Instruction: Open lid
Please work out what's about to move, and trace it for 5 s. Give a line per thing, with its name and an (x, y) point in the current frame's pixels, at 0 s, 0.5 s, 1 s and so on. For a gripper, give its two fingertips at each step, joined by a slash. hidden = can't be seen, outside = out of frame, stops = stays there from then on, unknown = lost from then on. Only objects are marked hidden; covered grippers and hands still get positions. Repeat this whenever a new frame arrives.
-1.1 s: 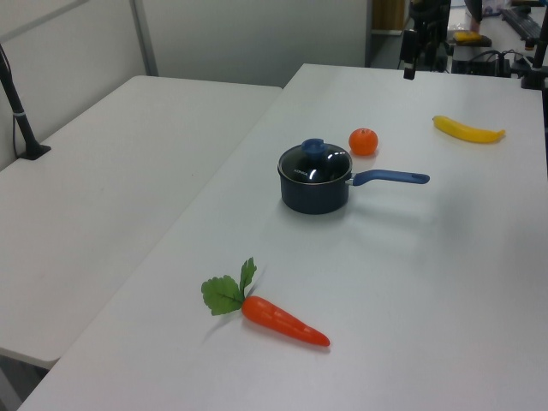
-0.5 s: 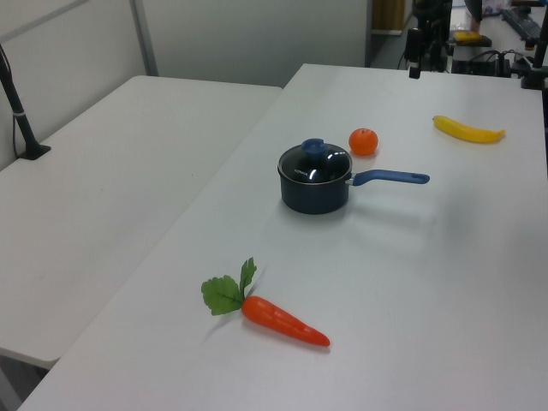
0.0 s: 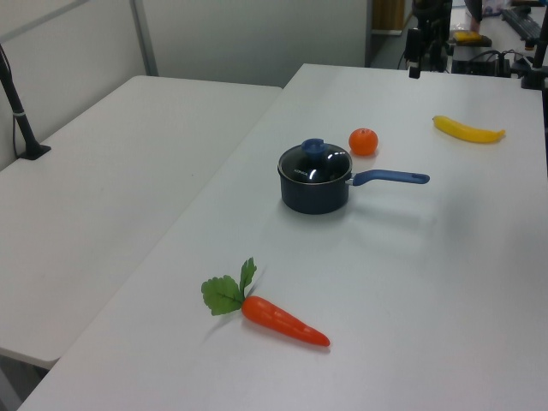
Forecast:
glass lid with blue knob: (314, 162) (314, 162) (314, 162) (314, 162) (314, 162) (314, 162) (314, 162) (317, 161) (320, 157) (325, 146) (348, 126)
gripper: (432, 66)/(414, 79) (432, 66)/(414, 79) (425, 69)/(397, 80) (376, 103)/(341, 106) (348, 120)/(313, 122) (337, 132)/(303, 135) (335, 140)/(301, 144) (334, 145)/(303, 150) (326, 145)/(305, 148) (325, 137)/(304, 140) (352, 108)/(331, 112)

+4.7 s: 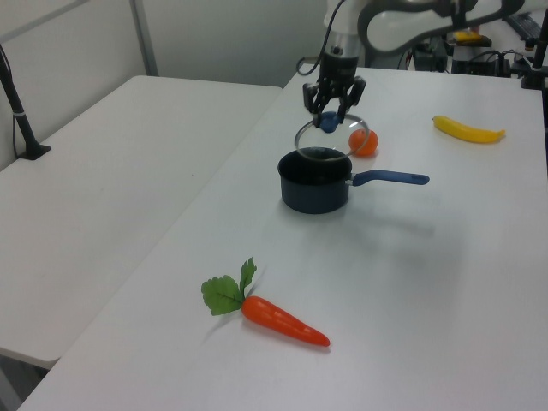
glass lid with blue knob: (331, 137) (364, 115) (386, 117) (409, 119) (410, 130) (409, 142) (408, 150) (400, 164) stops
gripper: (336, 124)/(315, 127) (368, 99)/(348, 103) (390, 104)/(372, 109) (413, 106)/(397, 112) (413, 117)/(397, 123) (413, 129)/(397, 135) (413, 137)/(397, 142) (412, 142)/(396, 147) (411, 143)/(396, 148) (409, 139)/(391, 145) (406, 85)/(382, 94)

